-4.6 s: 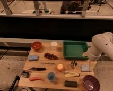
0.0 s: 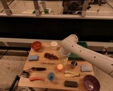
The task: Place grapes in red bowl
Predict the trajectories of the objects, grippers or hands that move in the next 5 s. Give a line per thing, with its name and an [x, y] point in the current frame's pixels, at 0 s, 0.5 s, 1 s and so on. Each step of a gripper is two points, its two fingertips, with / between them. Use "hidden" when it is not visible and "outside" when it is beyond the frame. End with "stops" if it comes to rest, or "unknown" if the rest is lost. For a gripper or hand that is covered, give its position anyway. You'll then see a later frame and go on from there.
robot's right gripper: [64, 64]/[57, 53] [61, 64]/[54, 54] [57, 63]/[49, 53] [55, 61]/[48, 51] [53, 61]/[46, 52] [51, 60]/[45, 50] [51, 59]/[45, 50] [50, 60]/[44, 51] [50, 59]/[44, 50] [50, 59]/[45, 51] [51, 59]/[47, 53]

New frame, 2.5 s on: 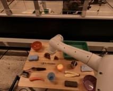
bunch of dark red grapes: [51, 56] [51, 56] [51, 56] [51, 56] [51, 56] [50, 56] [50, 56] [49, 55] [48, 52] [45, 48] [39, 46]
robot's right gripper: [51, 60]/[45, 50] [51, 59]/[45, 50] [50, 60]/[44, 51] [50, 59]/[44, 50] [50, 59]/[45, 51] [51, 59]/[47, 53] [49, 54]/[48, 53] [48, 53]/[48, 52] [45, 49]/[45, 48] [42, 45]/[42, 44] [38, 42]/[38, 42]

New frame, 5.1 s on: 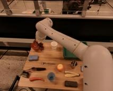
bunch of dark red grapes: [38, 45] [36, 45] [34, 45] [32, 45] [32, 43] [32, 42] [33, 40] [33, 40] [34, 42] [35, 43] [36, 45]
robot's right gripper: [38, 42]/[37, 42] [36, 41]/[35, 41] [34, 41]/[33, 40] [31, 40]/[30, 40] [30, 39]/[29, 39] [30, 38]/[29, 38] [30, 37]/[30, 37] [31, 38]/[30, 38] [33, 40]/[29, 36] [35, 42]/[27, 34] [34, 42]/[27, 34]

